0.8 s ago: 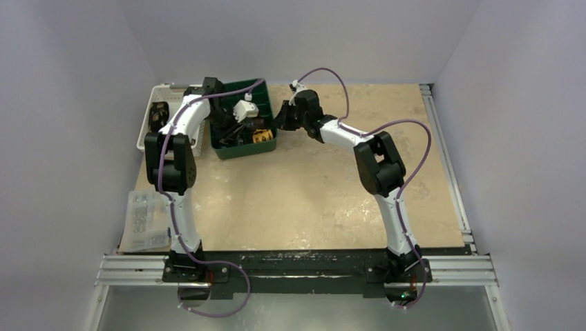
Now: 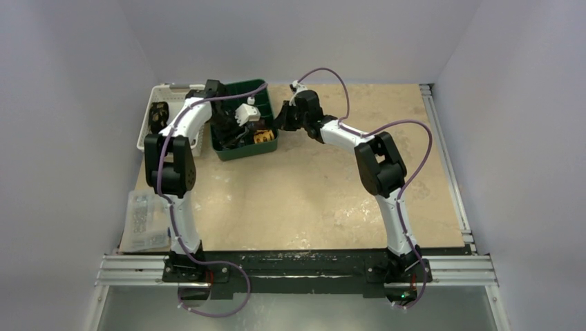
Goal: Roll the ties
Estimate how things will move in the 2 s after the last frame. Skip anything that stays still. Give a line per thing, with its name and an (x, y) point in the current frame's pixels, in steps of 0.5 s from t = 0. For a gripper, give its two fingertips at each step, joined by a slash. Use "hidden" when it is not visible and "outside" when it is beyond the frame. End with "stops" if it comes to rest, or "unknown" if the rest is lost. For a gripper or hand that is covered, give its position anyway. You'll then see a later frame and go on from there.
robot's left gripper: (232, 140)/(236, 150) (233, 120)/(240, 136) (230, 131)/(233, 137) (226, 150)/(230, 158) (203, 95)/(221, 110)
robot's right gripper: (273, 124)/(273, 124) (274, 125)/(274, 125) (274, 126)/(274, 126) (274, 128)/(275, 128) (263, 103)/(281, 101)

